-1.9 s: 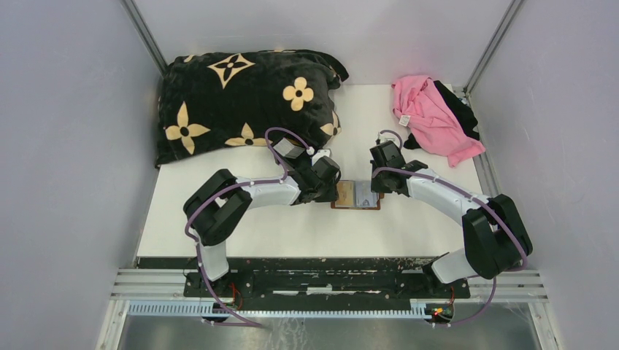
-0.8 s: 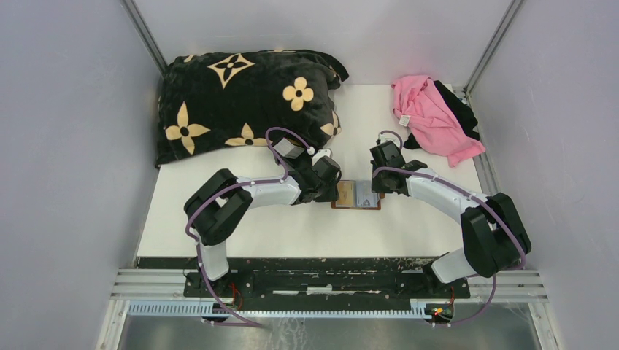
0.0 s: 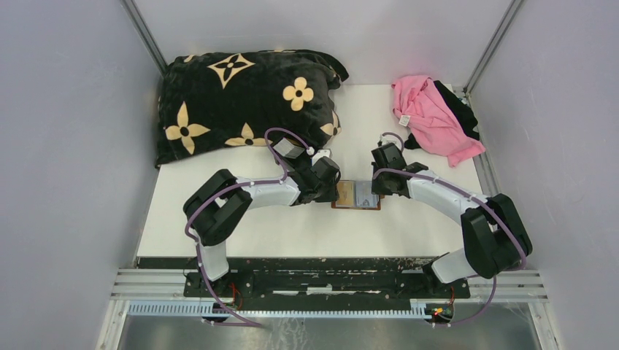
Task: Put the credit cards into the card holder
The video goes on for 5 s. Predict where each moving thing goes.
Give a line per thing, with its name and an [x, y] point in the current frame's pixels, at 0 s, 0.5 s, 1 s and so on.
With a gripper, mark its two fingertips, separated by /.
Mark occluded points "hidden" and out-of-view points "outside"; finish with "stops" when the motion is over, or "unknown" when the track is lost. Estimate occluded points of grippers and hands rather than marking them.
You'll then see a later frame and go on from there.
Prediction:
grey credit card with black stripe: hidden [372, 189] [368, 188] [363, 186] stops
robot's right gripper: [375, 190]/[375, 190] [371, 189]/[371, 189] [369, 187]/[369, 187] [363, 182]/[363, 182] [356, 184]/[356, 184] [356, 183]/[356, 183] [360, 187]/[360, 187] stops

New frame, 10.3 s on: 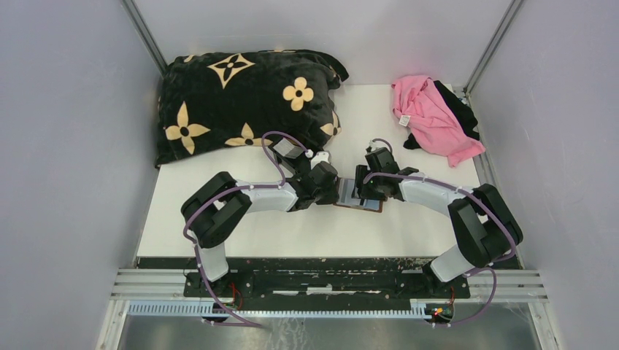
brown card holder: [360, 195] [366, 200] [370, 204] [373, 206] [374, 207] [375, 207] [376, 207] [375, 204] stops
grey credit card with black stripe: [362, 194] [368, 199] [373, 202] [376, 203] [378, 204] [379, 203] [380, 203] [378, 202] stops
robot's left gripper: [330, 199]/[336, 199] [331, 199]/[336, 199] [333, 199]/[338, 199] [343, 205]/[345, 205] [348, 213]/[350, 214] [349, 213]/[351, 214] [349, 213]/[351, 213] [345, 207]/[347, 207] [344, 202]/[346, 202] stops
robot's right gripper: [354, 195]/[367, 196] [360, 199]/[374, 200] [362, 202]/[379, 202] [362, 201]/[380, 200] [364, 201]/[383, 201] [365, 200]/[384, 199] [365, 200]/[382, 198] [363, 201]/[381, 200] [362, 200]/[379, 199] [367, 198]/[380, 199] [371, 199]/[381, 200]

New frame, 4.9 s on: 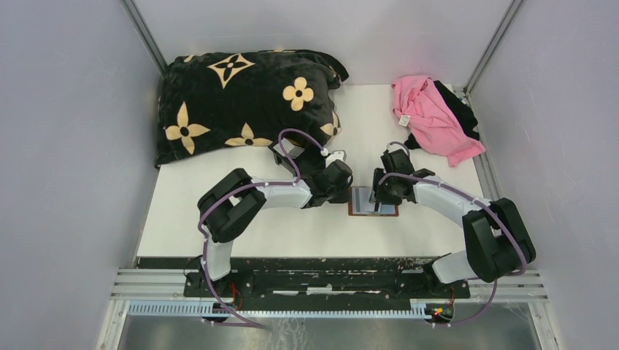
robot's right gripper: [370, 200]/[381, 201] [375, 200]/[380, 201] [378, 201]/[379, 201] [378, 200]/[378, 200] [379, 200]/[379, 200] [380, 201]/[380, 201] [380, 201]/[380, 201] [381, 203]/[381, 203] stops

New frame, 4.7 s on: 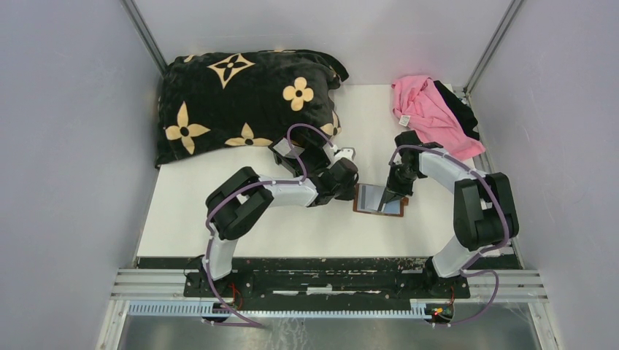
robot's right gripper: [385, 200]/[385, 200] [386, 205]/[386, 205] [389, 205]/[389, 205] [392, 200]/[394, 200] [396, 197]/[396, 197] [396, 198]/[396, 198] [395, 196]/[395, 196] [393, 194]/[393, 194] [392, 193]/[392, 193] [393, 190]/[394, 191] [391, 199]/[392, 199]

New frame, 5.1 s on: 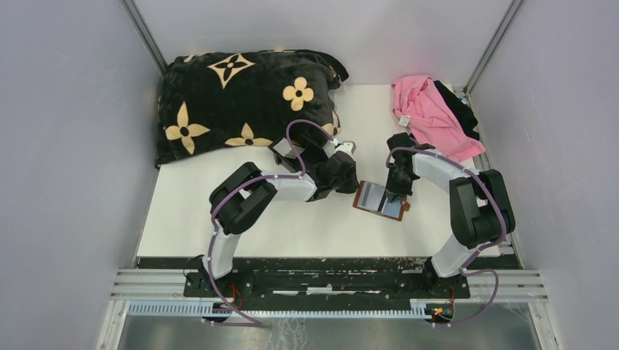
robot's left gripper: [353, 188]/[356, 188] [354, 188]/[356, 188] [354, 189]/[356, 189] [354, 189]/[356, 189] [354, 189]/[356, 190] [354, 189]/[356, 190] [354, 189]/[356, 190] [353, 190]/[356, 190] [352, 190]/[355, 190] [344, 191]/[349, 191] [342, 195]/[346, 195]
robot's right gripper: [390, 200]/[391, 200] [386, 200]/[387, 201] [381, 196]/[382, 197] [382, 193]/[385, 194] [381, 199]/[386, 200] [378, 198]/[383, 199] [374, 198]/[379, 199] [370, 195]/[375, 197] [366, 186]/[374, 188] [381, 180]/[396, 183] [393, 215]/[409, 220]

